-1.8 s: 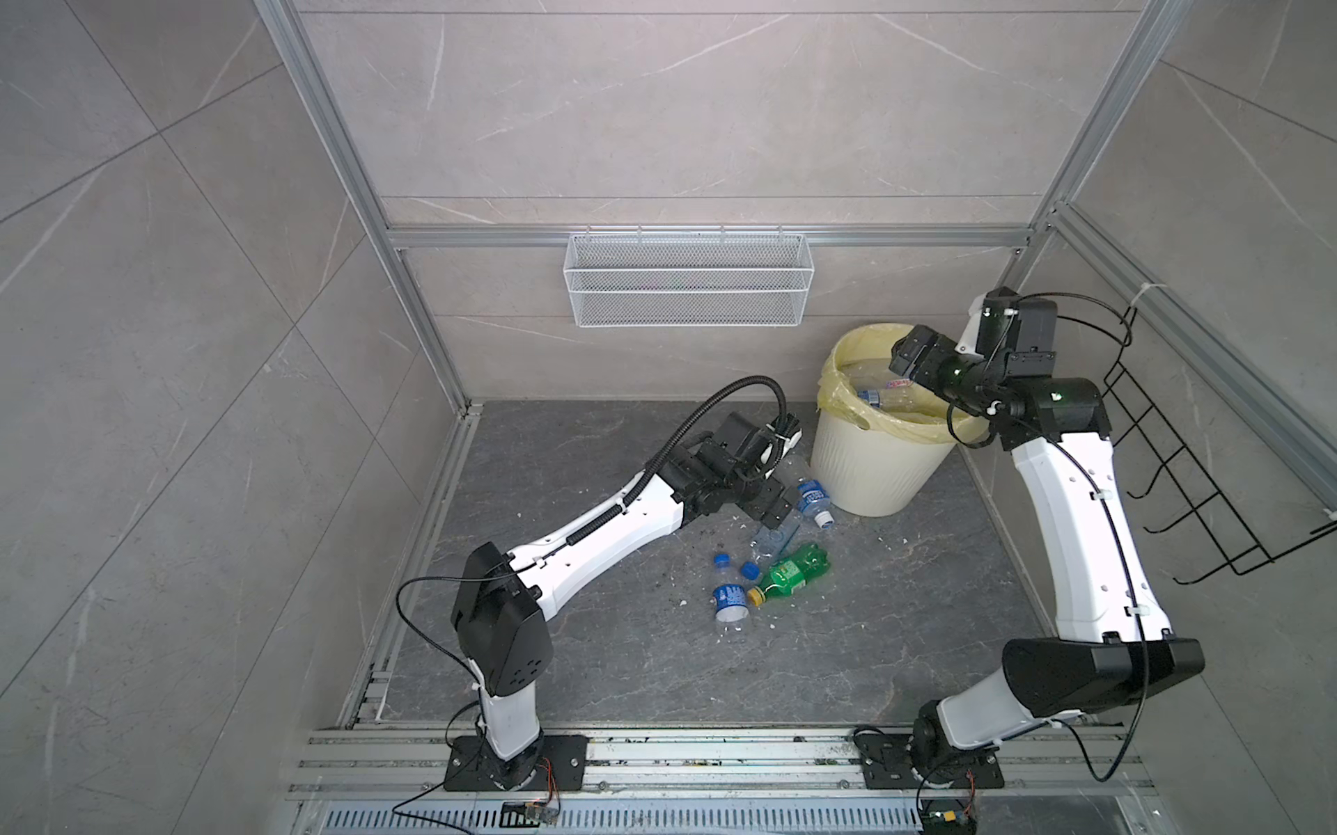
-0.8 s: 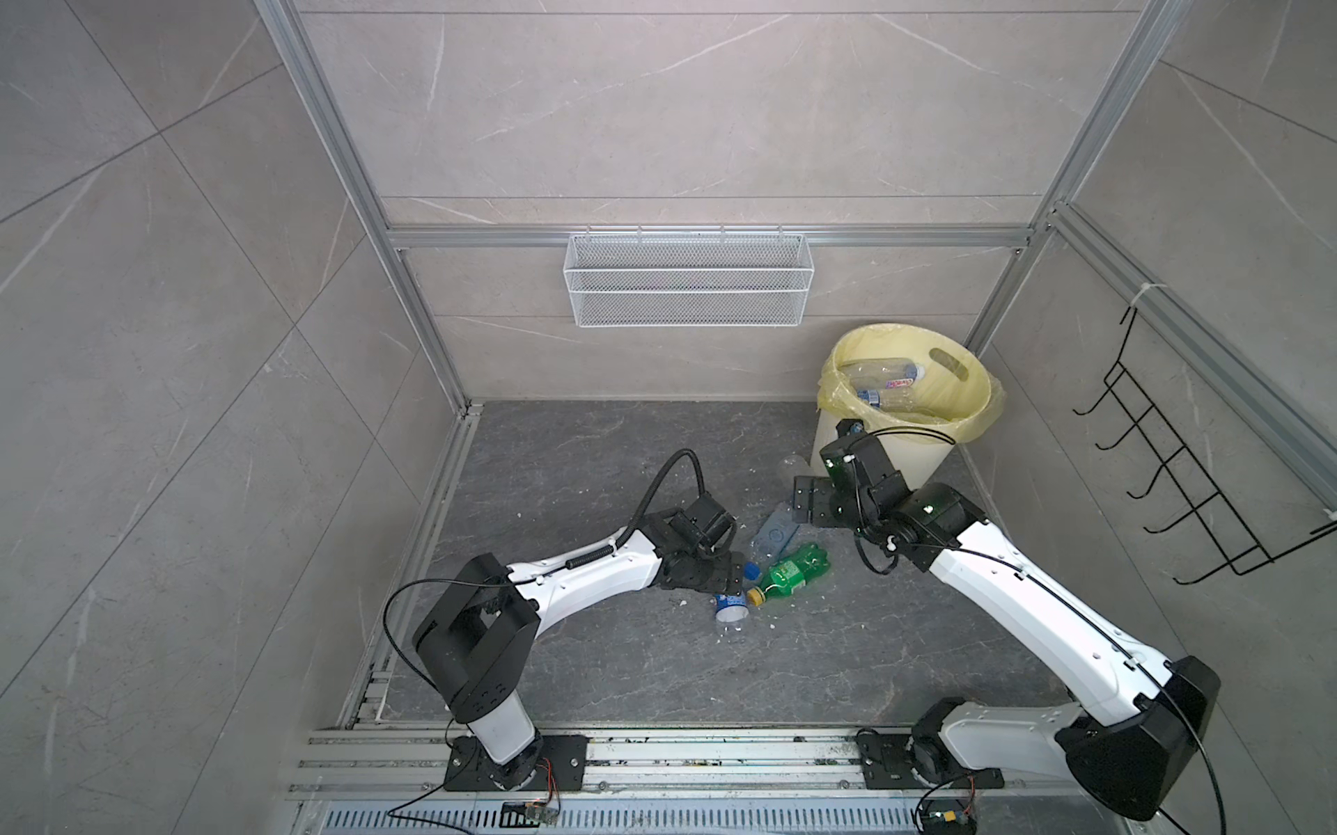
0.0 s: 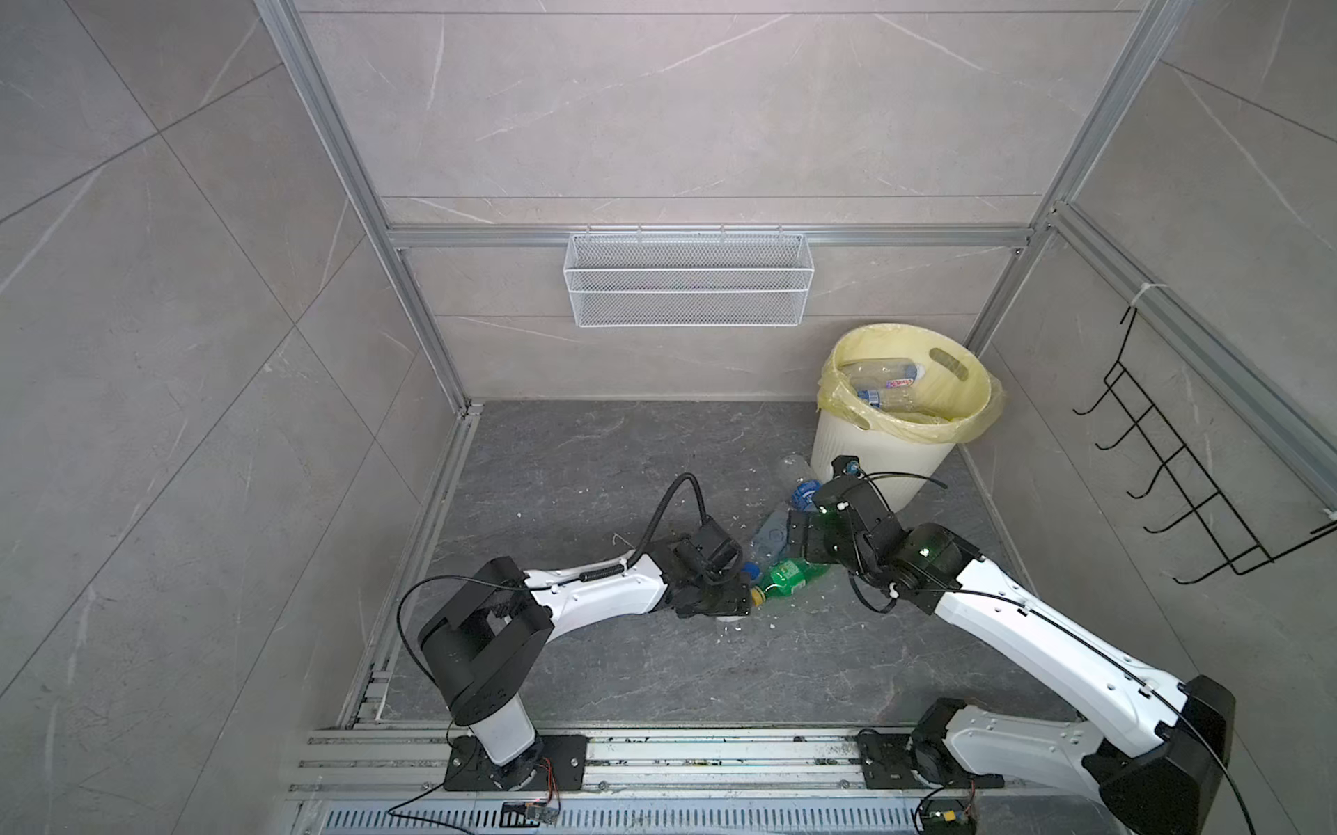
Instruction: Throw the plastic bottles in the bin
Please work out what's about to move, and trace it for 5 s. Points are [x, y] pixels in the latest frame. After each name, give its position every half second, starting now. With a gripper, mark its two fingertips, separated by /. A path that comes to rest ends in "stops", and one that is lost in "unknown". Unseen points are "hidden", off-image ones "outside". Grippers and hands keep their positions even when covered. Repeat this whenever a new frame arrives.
clear bottle with blue label and blue cap: [727, 597] hidden hidden hidden [693, 579] [692, 580] [703, 563] [718, 541] [729, 524] [731, 524] [750, 516]
robot's left gripper: [708, 604]/[750, 602] [704, 610]/[737, 610] [700, 608]/[733, 610] [688, 594]/[715, 593] [680, 598]/[715, 596] [686, 603]/[712, 602] [716, 537]/[741, 542] [717, 547]/[739, 554] [720, 544]/[741, 552] [719, 544]/[742, 552] [707, 537]/[750, 552]
robot's right gripper: [789, 524]/[848, 526] [787, 528]/[845, 532] [765, 525]/[821, 528] [756, 524]/[811, 526] [756, 520]/[810, 522] [756, 525]/[810, 527] [758, 502]/[807, 513] [743, 470]/[779, 486] [737, 473]/[757, 484] [733, 473]/[746, 480] [757, 463]/[771, 469]

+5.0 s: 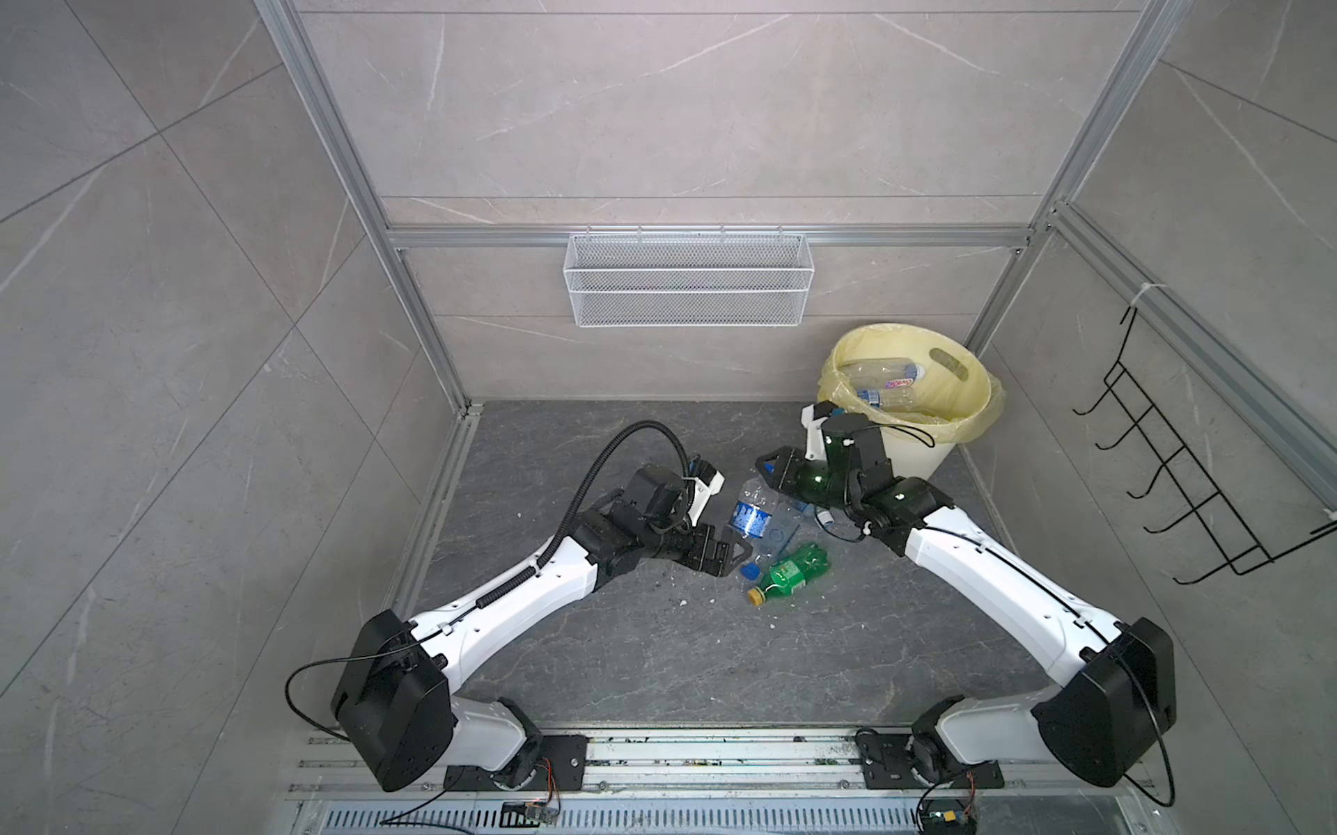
clear bottle with blue label and blue cap: [750, 516] [850, 411] [887, 403] [917, 397] stops
clear bluish bottle with blue cap: [773, 539] [773, 539] [773, 539] [773, 539] [773, 539] [773, 539] [772, 536] [768, 532] [737, 525] stops
robot's left gripper: [707, 537]/[750, 552] [740, 449]/[788, 472] [769, 405]/[818, 429] [750, 450]/[799, 465] [724, 513]/[772, 522] [735, 531]/[780, 540] [746, 535]/[789, 549] [745, 540]/[776, 552] [722, 537]/[745, 544] [730, 531]/[752, 538] [734, 534]/[755, 540]
robot's right gripper: [757, 463]/[771, 469] [876, 351]/[894, 358] [918, 305]/[961, 334] [920, 319]/[966, 351] [838, 432]/[890, 449] [820, 519]/[871, 532] [809, 530]/[857, 544] [803, 528]/[850, 543] [795, 525]/[840, 542] [789, 516]/[832, 536] [787, 526]/[828, 548]

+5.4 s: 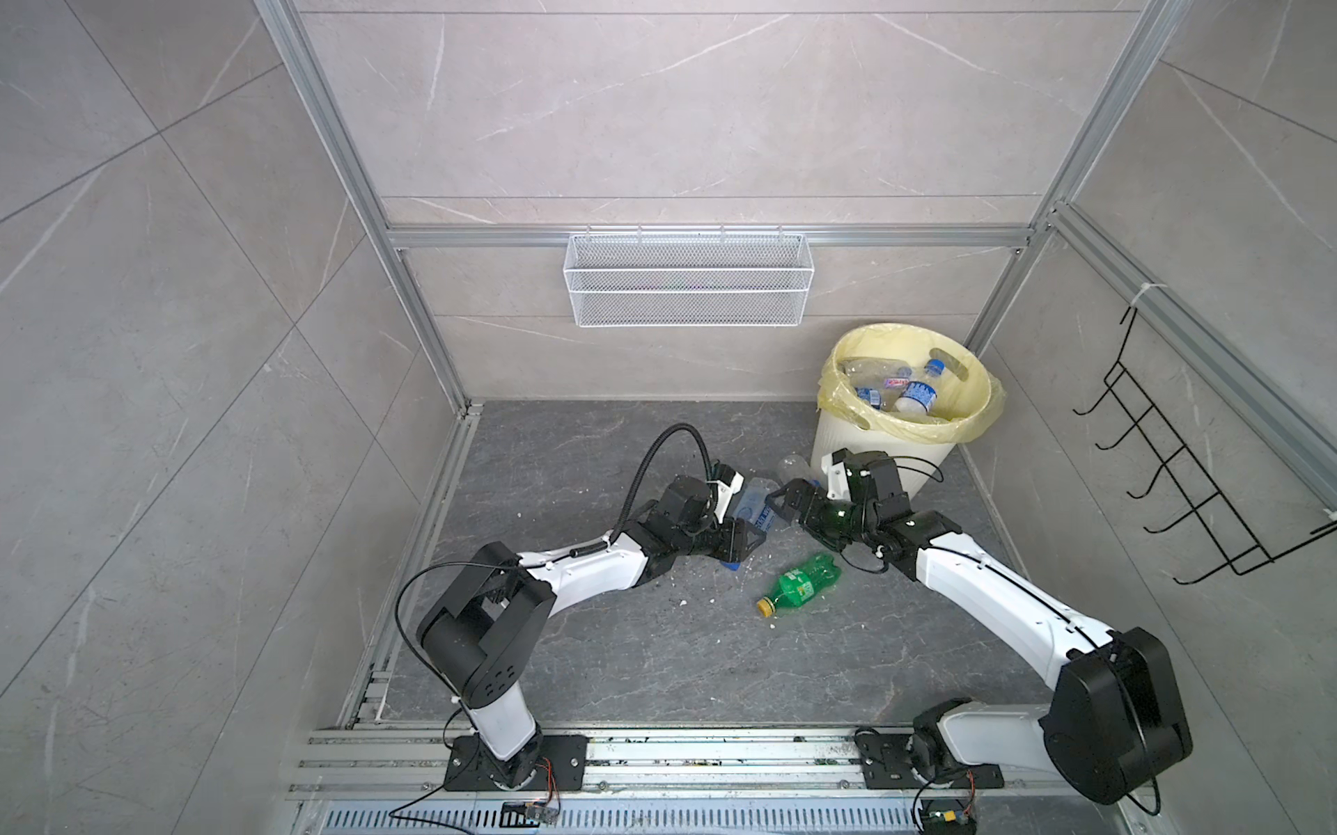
clear bluish bottle with blue cap: [750, 516] [752, 518] [754, 520] [772, 495] [853, 420] [904, 373] [897, 378] [891, 382] [884, 383] stops
robot's left gripper: [744, 532]/[764, 538] [748, 529]/[768, 533] [745, 530]/[770, 536] [736, 523]/[772, 536] [778, 500]/[823, 537] [791, 496]/[836, 541] [782, 501]/[828, 544] [774, 515]/[819, 556] [759, 536]/[803, 573] [755, 562]/[795, 592] [760, 585]/[791, 609]
robot's right gripper: [767, 500]/[801, 523] [748, 491]/[774, 510] [750, 494]/[767, 506] [766, 473]/[786, 483] [848, 388]/[873, 397] [940, 307]/[976, 331] [925, 332]/[975, 366] [925, 355]/[975, 389] [898, 441]/[951, 469] [851, 526]/[905, 546] [838, 525]/[887, 545]

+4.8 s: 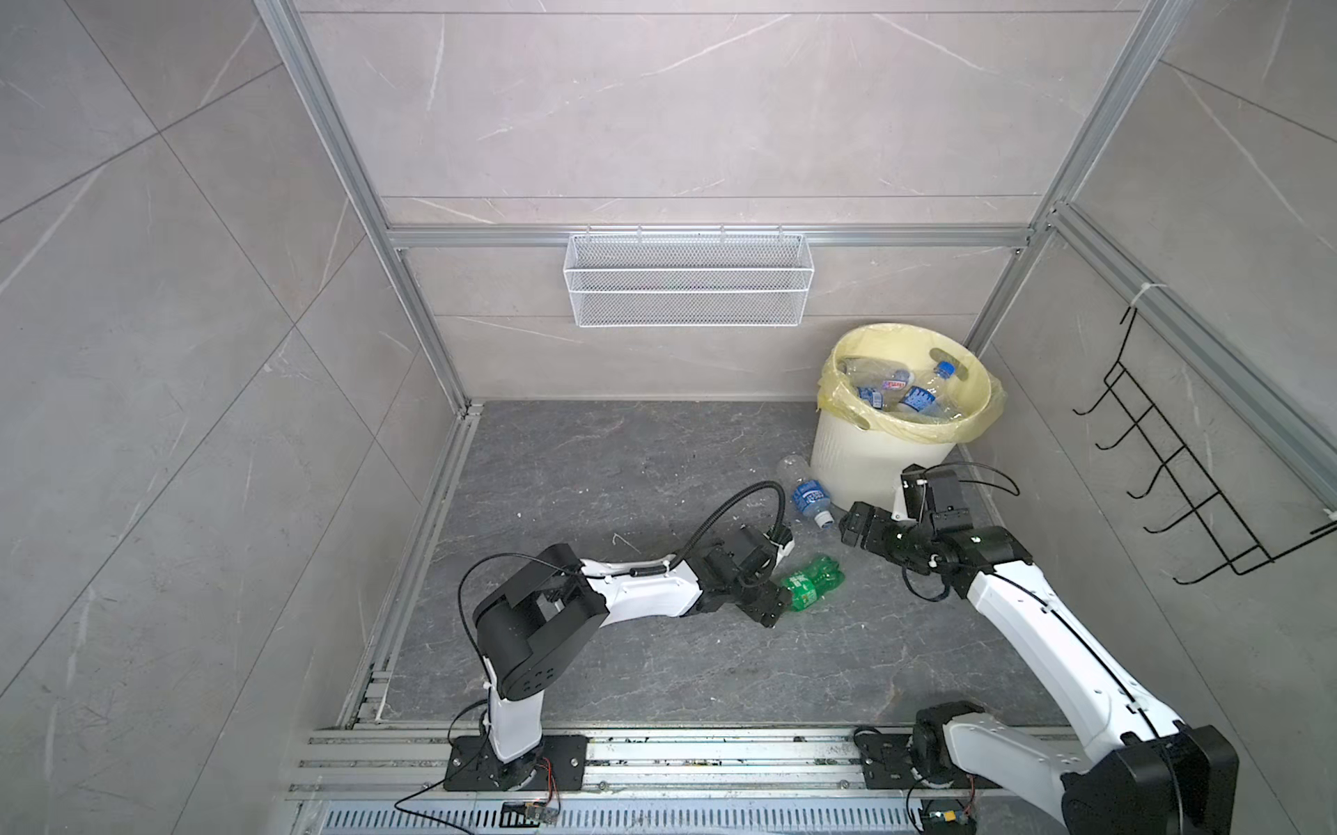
green bottle with yellow cap: [804, 587] [803, 587] [802, 585] [790, 562] [776, 534] [767, 518] [767, 520] [773, 511] [803, 460] [859, 409] [908, 383]
robot's left gripper: [756, 580]/[789, 606] [759, 596]/[786, 616] [767, 602]/[781, 613] [763, 595]/[776, 603] [743, 561]/[758, 565] [745, 553]/[760, 555] [747, 552]/[762, 555] [736, 552]/[764, 557] [717, 519]/[766, 536] [758, 464]/[809, 493] [762, 471]/[813, 502]
robot's right gripper: [841, 524]/[892, 544] [835, 525]/[884, 546] [833, 524]/[881, 545] [828, 525]/[874, 548] [798, 516]/[835, 543] [768, 495]/[796, 523] [761, 495]/[779, 514] [767, 495]/[785, 510] [796, 441]/[817, 453] [897, 346]/[926, 357] [929, 312]/[977, 341]

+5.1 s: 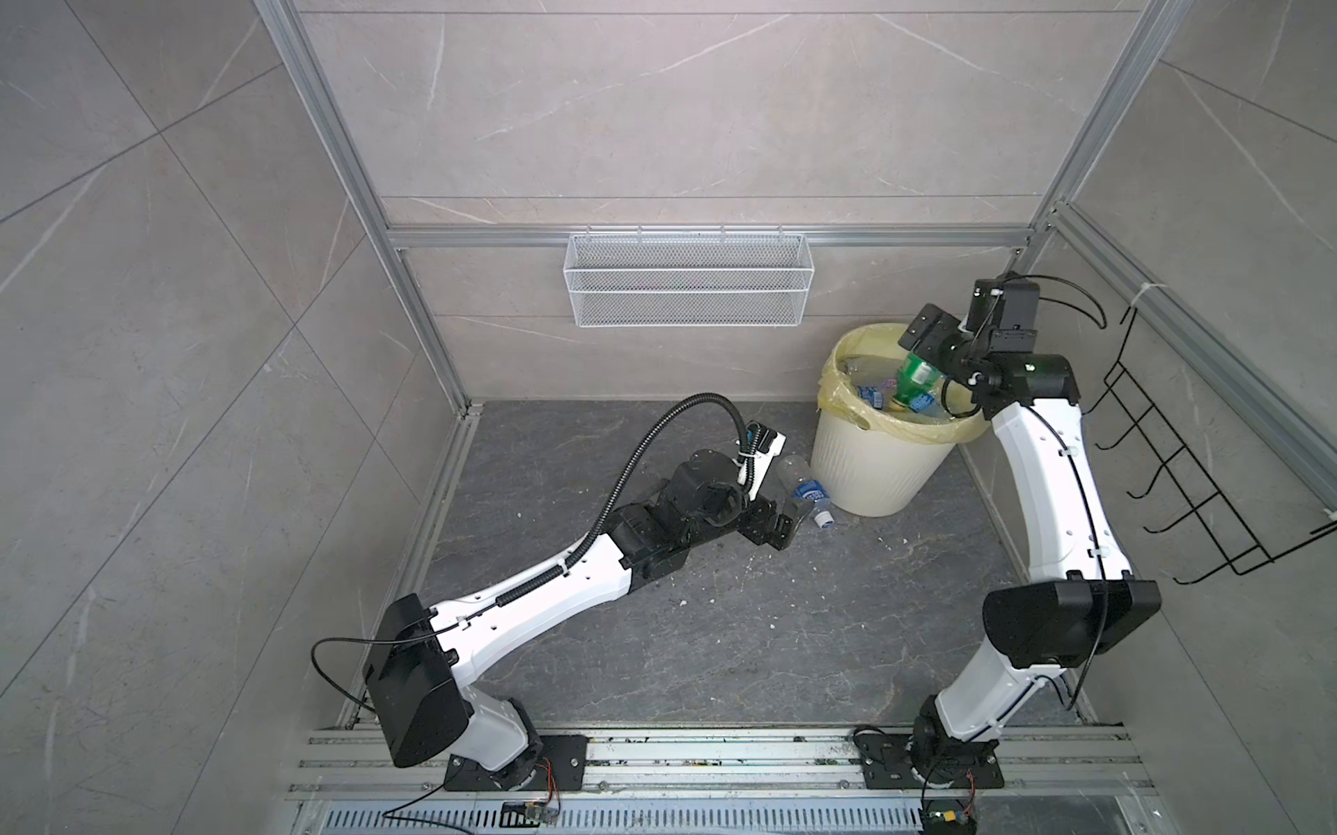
clear bottle with blue label and white cap: [806, 493] [806, 493] [806, 493] [806, 493] [806, 493] [806, 493] [803, 491] [801, 494] [789, 499] [775, 505] [770, 509]
robot's left gripper: [760, 473]/[811, 504] [755, 480]/[806, 510] [749, 483]/[802, 508] [738, 504]/[787, 512] [755, 521]/[796, 511] [733, 530]/[770, 514] [711, 522]/[745, 503] [707, 522]/[740, 502] [699, 526]/[732, 506] [683, 522]/[715, 500] [677, 525]/[709, 502]
robot's right gripper: [914, 323]/[964, 354] [923, 324]/[976, 357] [910, 358]/[962, 389] [886, 440]/[937, 467] [849, 515]/[895, 540] [803, 519]/[850, 535] [787, 479]/[835, 492] [777, 472]/[825, 478] [762, 483]/[810, 485] [749, 486]/[796, 487] [747, 503]/[794, 505]

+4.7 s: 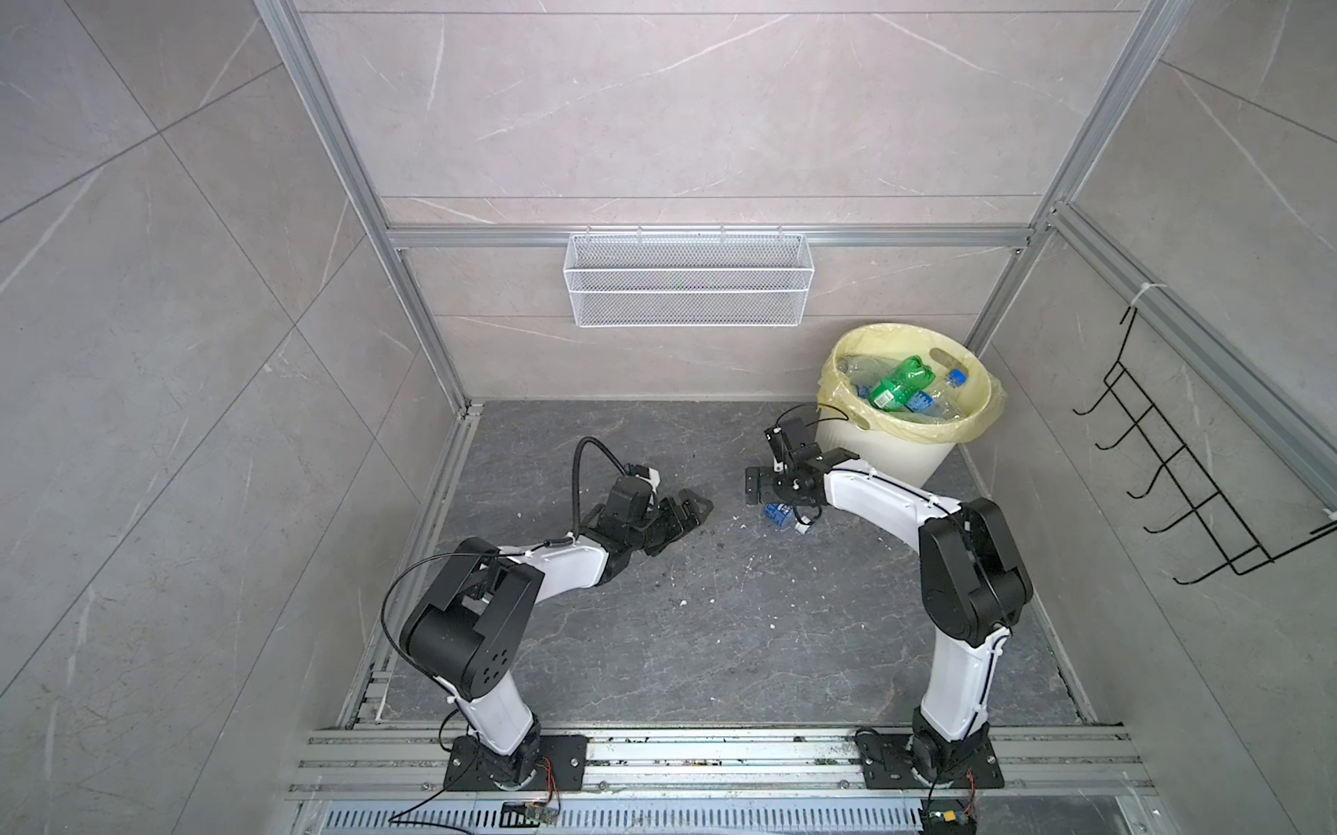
clear bottle with blue label and white cap: [775, 505] [765, 511] [738, 501] [744, 501] [775, 516] [775, 516] [772, 519] [762, 532] [769, 516] [774, 513] [788, 498]
robot's left gripper: [679, 529]/[711, 506] [674, 526]/[705, 503] [675, 514]/[710, 495] [701, 497]/[738, 488] [741, 518]/[778, 520] [754, 528]/[786, 535] [759, 530]/[783, 536] [750, 554]/[771, 554] [762, 534]/[781, 534] [767, 535]/[785, 535] [754, 527]/[789, 532]
robot's right gripper: [749, 490]/[797, 491] [735, 517]/[782, 518] [739, 501]/[788, 503] [774, 503]/[824, 509] [801, 499]/[850, 511] [801, 505]/[848, 519] [800, 505]/[847, 520] [785, 504]/[825, 523] [770, 499]/[803, 521] [764, 491]/[783, 508] [775, 481]/[795, 495]

